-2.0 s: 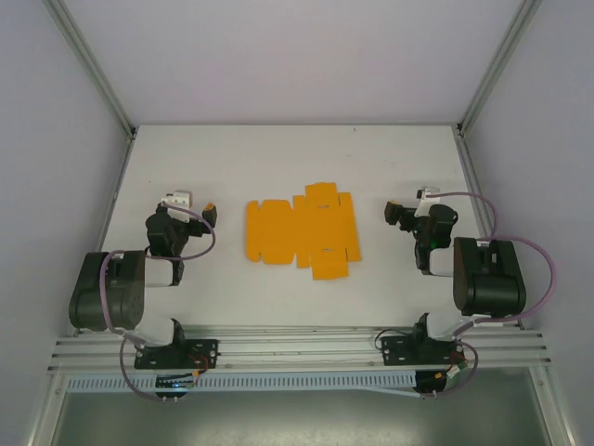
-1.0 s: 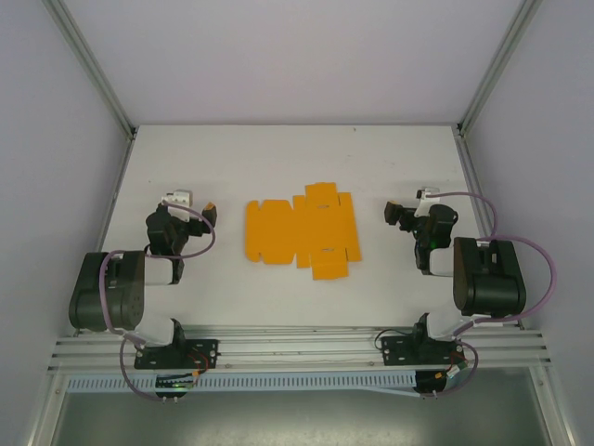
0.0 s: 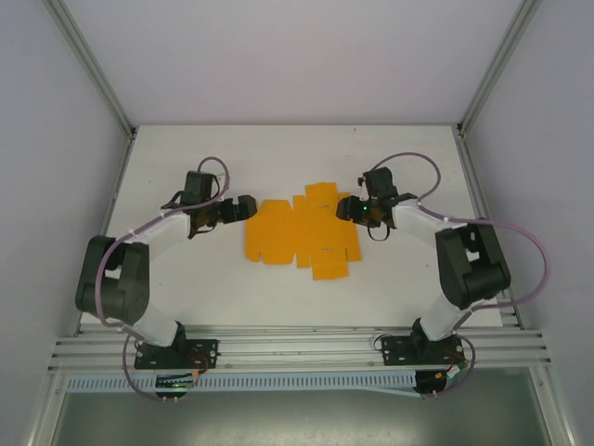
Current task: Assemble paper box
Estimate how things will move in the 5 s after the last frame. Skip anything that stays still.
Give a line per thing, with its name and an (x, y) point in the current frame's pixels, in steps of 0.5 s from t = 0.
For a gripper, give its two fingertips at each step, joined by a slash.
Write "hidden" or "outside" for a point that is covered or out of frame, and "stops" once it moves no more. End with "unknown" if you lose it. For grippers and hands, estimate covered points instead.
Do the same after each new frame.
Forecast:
orange paper box: (303, 230) (300, 227) (300, 214) (301, 193) (300, 183) (305, 196) (329, 219) (324, 218) (317, 223) stops
robot's left gripper: (228, 210)/(254, 203) (245, 223)/(267, 215) (265, 209)/(265, 209) (257, 181)/(257, 181) (252, 184)/(253, 184) (234, 193)/(254, 188) (232, 201)/(256, 190) (265, 167)/(284, 156) (294, 174)/(311, 163) (294, 186)/(305, 179) (303, 182)/(309, 177)
robot's right gripper: (339, 210)/(354, 212) (335, 214)/(345, 217) (333, 211)/(349, 217) (354, 189)/(368, 189) (358, 188)/(359, 188) (356, 192)/(356, 192) (357, 190)/(357, 190) (337, 187)/(337, 187) (329, 187)/(329, 187) stops

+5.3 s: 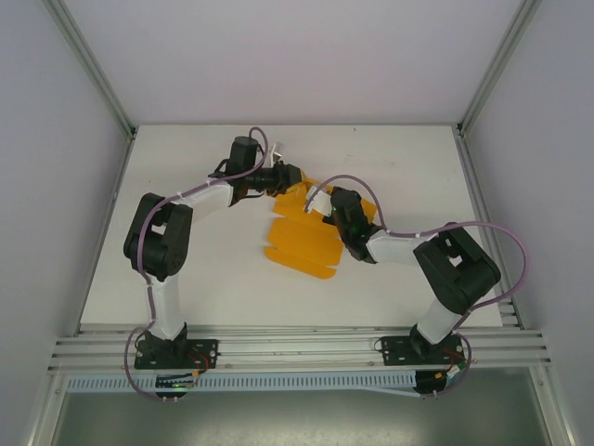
orange paper box: (316, 226) (313, 222) (311, 217) (308, 216) (307, 218) (308, 221) (318, 218) (327, 217) (327, 220) stops
robot's left gripper: (307, 179)/(309, 177) (304, 185)/(311, 180) (239, 196)/(261, 184) (237, 209)/(260, 197) (271, 203)/(288, 198) (287, 203)/(293, 202) (262, 200)/(284, 196) (235, 176)/(258, 166) (260, 189)/(274, 185) (282, 194)/(291, 195) (293, 200)/(302, 206)
robot's right gripper: (332, 189)/(332, 189) (332, 189)/(332, 189) (340, 186)/(340, 186) (337, 185)/(337, 185) (336, 188)/(336, 188) (337, 191)/(337, 191) (344, 186)/(344, 186) (336, 185)/(336, 185) stops

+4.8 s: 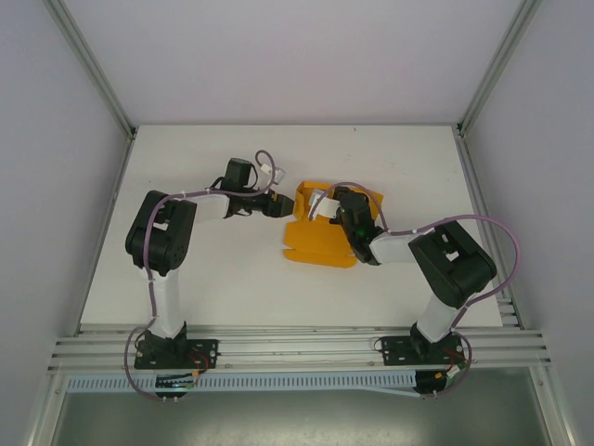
orange paper box: (329, 222) (327, 223) (326, 223) (323, 224) (321, 224) (320, 224) (317, 225) (317, 225) (314, 225) (311, 223) (302, 219)
robot's left gripper: (292, 201)/(300, 205) (297, 197)/(308, 205) (300, 196)/(312, 203) (305, 192)/(305, 192) (303, 190)/(304, 190) (295, 192)/(296, 192) (299, 194)/(300, 194) (298, 195)/(302, 197) (300, 190)/(301, 191) (286, 196)/(286, 196) (277, 192)/(278, 192)
robot's right gripper: (336, 187)/(336, 187) (334, 189)/(334, 189) (333, 190)/(333, 190) (333, 191)/(333, 191) (331, 191)/(331, 191) (330, 198)/(345, 179) (324, 173)/(345, 156) (316, 188)/(334, 172) (317, 185)/(335, 169) (327, 182)/(351, 168) (339, 189)/(364, 176)

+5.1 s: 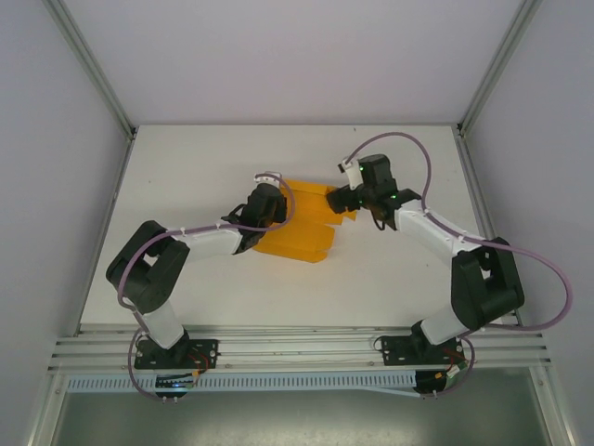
orange paper box: (301, 218) (298, 215) (300, 212) (300, 212) (300, 214) (301, 216) (299, 218) (296, 219) (300, 214) (311, 204) (318, 201)
robot's left gripper: (277, 193)/(278, 193) (273, 191)/(274, 191) (272, 188)/(273, 188) (273, 190)/(274, 190) (275, 192)/(276, 192) (276, 191)/(277, 191) (278, 192)/(279, 192) (278, 192)/(279, 192) (277, 190)/(278, 190) (280, 188)/(281, 188) (290, 185)/(291, 185)
robot's right gripper: (332, 193)/(356, 179) (324, 189)/(354, 180) (350, 214)/(382, 207) (335, 199)/(365, 191) (320, 200)/(349, 190) (371, 184)/(405, 179) (347, 196)/(363, 190) (321, 212)/(330, 204) (316, 200)/(329, 192) (330, 180)/(331, 179) (343, 175)/(344, 175)

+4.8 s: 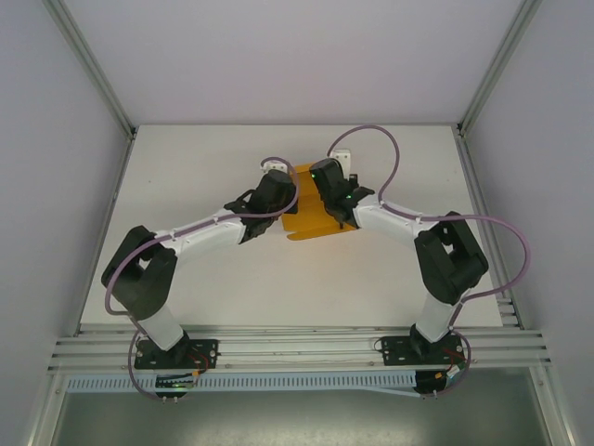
orange paper box: (318, 200) (316, 202) (306, 213) (292, 235) (290, 246) (299, 240) (300, 239) (300, 239) (299, 237) (295, 231) (291, 224)
robot's left gripper: (287, 185)/(288, 185) (288, 187)/(289, 187) (282, 186)/(283, 186) (299, 197)/(300, 198) (295, 226)/(295, 227) (297, 221)/(297, 222) (303, 205)/(305, 225) (308, 174)/(316, 207) (208, 179)/(242, 179) (205, 219)/(236, 213) (208, 223)/(239, 217)
robot's right gripper: (341, 175)/(342, 175) (339, 178)/(347, 178) (319, 174)/(345, 164) (365, 187)/(399, 184) (374, 196)/(408, 195) (377, 200)/(410, 199) (376, 202)/(409, 201) (361, 208)/(389, 200) (306, 206)/(313, 186) (302, 216)/(303, 202) (300, 221)/(301, 216)

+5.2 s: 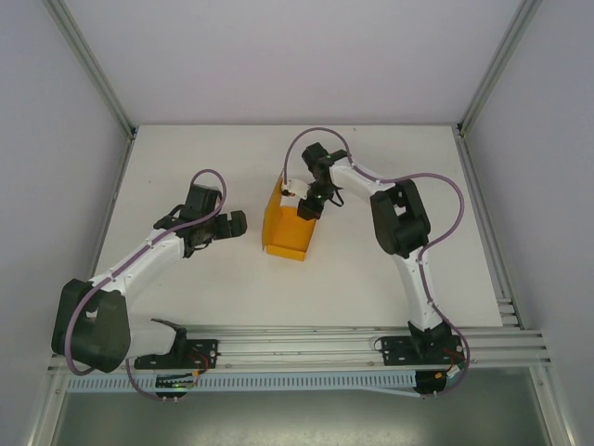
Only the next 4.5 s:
orange paper box: (290, 221) (292, 210) (289, 173) (293, 170) (297, 167) (303, 184) (308, 202) stops
robot's left gripper: (209, 223)/(240, 217) (207, 220)/(237, 210) (263, 179)/(282, 175) (274, 166)/(294, 165) (276, 162)/(299, 166) (251, 184)/(278, 183) (215, 203)/(245, 197) (230, 198)/(258, 197) (262, 174)/(283, 187) (281, 184)/(287, 190)
robot's right gripper: (299, 215)/(299, 215) (308, 203)/(309, 202) (292, 169)/(292, 169) (299, 163)/(300, 162) (305, 166)/(306, 166) (318, 181)/(319, 181) (335, 221)/(336, 221) (322, 215)/(340, 212) (337, 189)/(357, 173) (337, 188)/(343, 174)

